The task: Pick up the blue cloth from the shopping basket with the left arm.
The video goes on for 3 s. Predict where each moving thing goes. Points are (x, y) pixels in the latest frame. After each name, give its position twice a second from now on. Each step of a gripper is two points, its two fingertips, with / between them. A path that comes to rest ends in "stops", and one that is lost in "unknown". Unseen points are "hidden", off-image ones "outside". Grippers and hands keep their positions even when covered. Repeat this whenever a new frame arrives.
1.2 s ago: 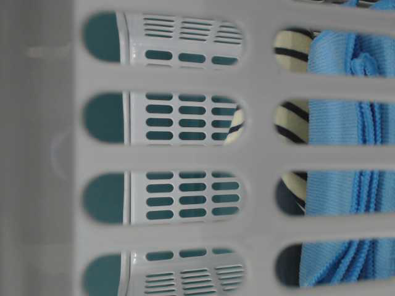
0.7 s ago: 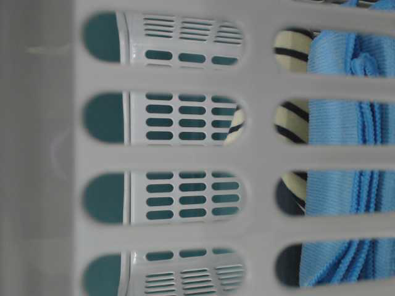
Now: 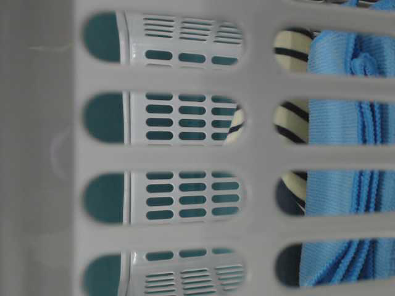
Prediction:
blue cloth: (353, 157) (353, 157) (353, 157) (346, 163) (340, 168) hidden hidden
gripper: outside (140, 142)/(147, 168) (295, 138)/(262, 176) (319, 149)/(305, 175) (344, 159)/(348, 175) outside outside

